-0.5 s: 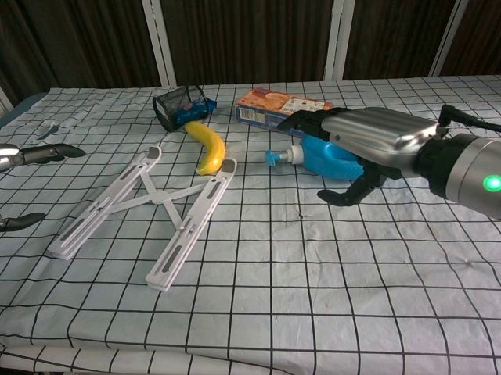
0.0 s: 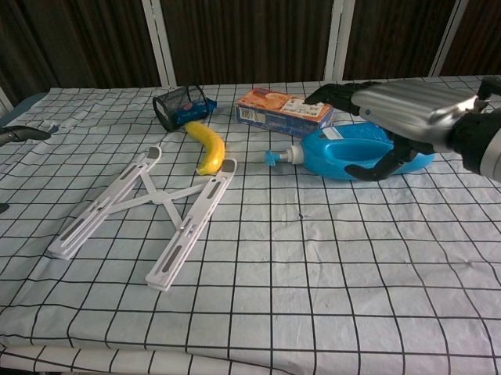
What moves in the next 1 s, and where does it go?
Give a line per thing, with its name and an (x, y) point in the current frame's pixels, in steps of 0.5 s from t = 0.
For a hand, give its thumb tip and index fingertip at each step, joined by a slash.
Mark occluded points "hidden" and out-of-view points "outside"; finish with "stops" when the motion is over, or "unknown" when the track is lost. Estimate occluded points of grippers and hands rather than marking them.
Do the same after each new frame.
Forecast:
right robot hand: (344, 168)/(305, 102) (419, 164)/(384, 109) (443, 161)/(410, 108)

